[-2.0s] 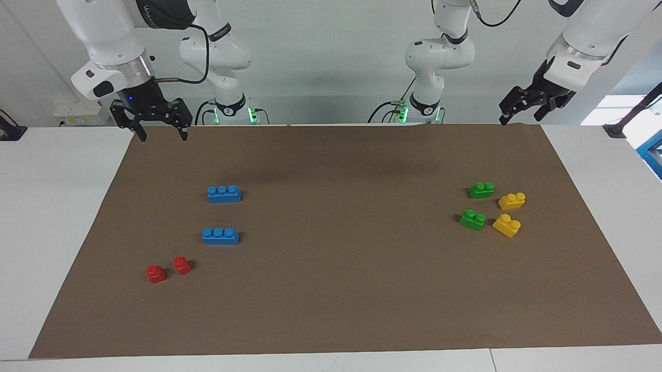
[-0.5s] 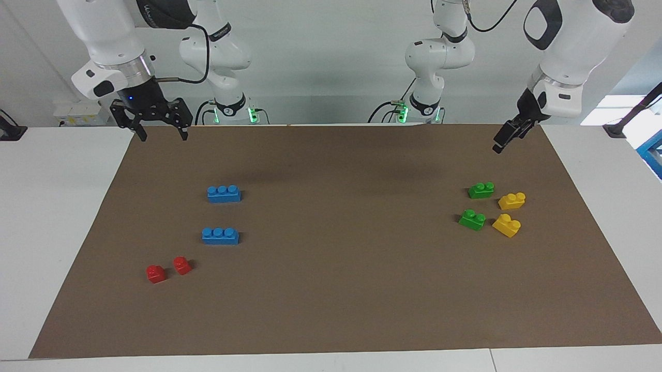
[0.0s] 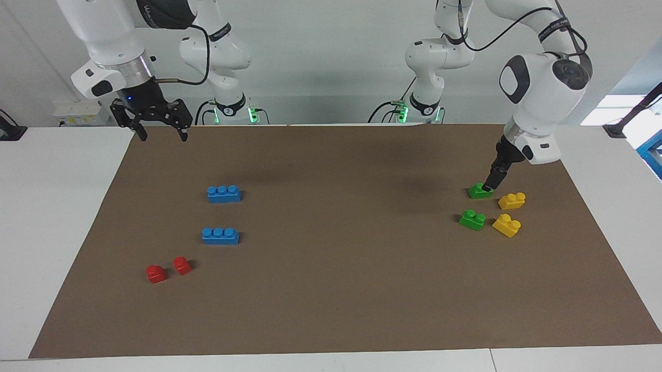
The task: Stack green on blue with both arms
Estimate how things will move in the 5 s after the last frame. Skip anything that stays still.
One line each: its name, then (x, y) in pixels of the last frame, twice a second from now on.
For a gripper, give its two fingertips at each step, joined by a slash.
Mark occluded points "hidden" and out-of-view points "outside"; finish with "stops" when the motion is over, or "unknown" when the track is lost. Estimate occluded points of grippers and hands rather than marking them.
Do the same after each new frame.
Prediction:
green brick: (473, 220) (473, 220) (473, 220) (473, 220) (473, 220) (473, 220) (473, 220) (473, 220) (474, 218) (478, 201) (478, 179)
robot's left gripper: (487, 189)/(495, 168) (481, 216)/(486, 194) (480, 225)/(484, 203) (476, 231)/(481, 209) (477, 233)/(480, 211) (477, 235)/(478, 213) (477, 234)/(478, 216) (479, 230)/(479, 222) (481, 230)/(481, 222) (485, 215)/(486, 206) (485, 190)/(485, 180)
robot's right gripper: (146, 138)/(183, 139) (158, 158)/(191, 163) (178, 176)/(204, 187) (194, 188)/(212, 203) (211, 200)/(217, 223) (209, 208)/(212, 232) (209, 214)/(210, 239) (206, 218)/(204, 244) (207, 221)/(206, 247) (209, 225)/(208, 250) (211, 226)/(210, 251)

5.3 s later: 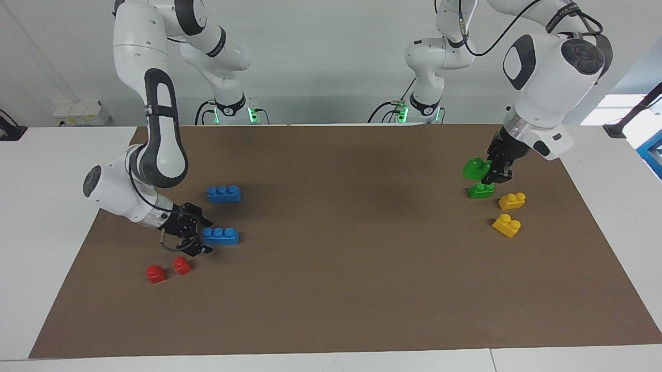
green brick: (477, 168) (476, 168) (476, 168) (476, 168) (472, 169) (449, 170) (437, 170) (434, 171) (424, 172) (395, 176) (372, 187)
long blue brick: (220, 237) (223, 236) (225, 235) (230, 234) (282, 216) (310, 213) (330, 212) (340, 211) (344, 213) stops
robot's left gripper: (487, 182)/(487, 172) (487, 181)/(487, 171) (487, 181)/(486, 171) (487, 181)/(486, 171) (484, 181)/(482, 171) (461, 181)/(457, 171) (448, 180)/(444, 170) (448, 180)/(444, 171) (437, 182)/(434, 172) (403, 186)/(400, 176) (383, 196)/(380, 188)
robot's right gripper: (211, 227)/(210, 251) (214, 236)/(214, 245) (216, 236)/(217, 244) (230, 232)/(231, 241) (277, 213)/(278, 222) (300, 212)/(301, 221) (323, 209)/(323, 218) (335, 210)/(335, 219) stops

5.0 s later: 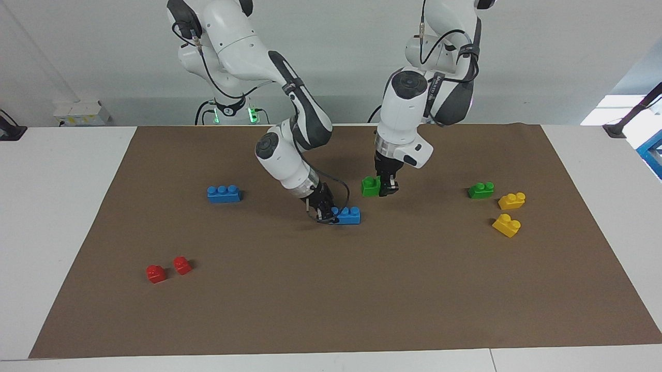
green brick: (372, 187) (360, 198) (353, 205) stops
robot's left gripper: (383, 196)/(380, 187) (371, 207)/(368, 198) (364, 214)/(361, 205) (360, 213)/(357, 205) (360, 214)/(357, 206) (360, 216)/(357, 208) (359, 218)/(357, 210) (368, 224)/(362, 203) (409, 218)/(404, 195) (453, 212)/(448, 187) (498, 192)/(505, 170)

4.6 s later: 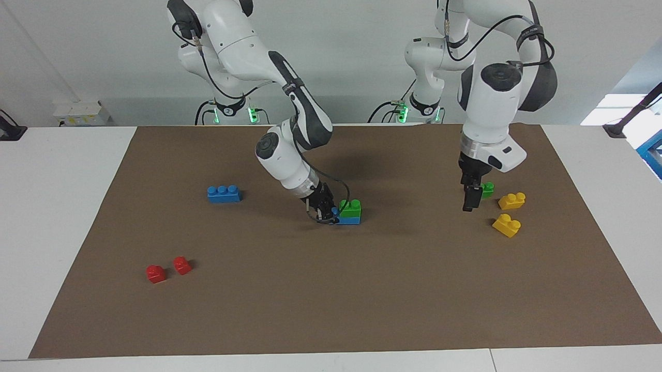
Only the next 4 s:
robot's left gripper: (467, 209)/(464, 185) (501, 184)/(513, 163) (499, 156)/(527, 146) (507, 138)/(539, 131) (507, 130)/(538, 125) (504, 140)/(534, 134) (506, 138)/(537, 132) stops
robot's right gripper: (337, 214)/(337, 223) (327, 210)/(326, 234) (287, 207)/(286, 231) (236, 196)/(248, 215) (187, 169)/(214, 178) (152, 133)/(189, 134) (143, 122)/(180, 123) stops

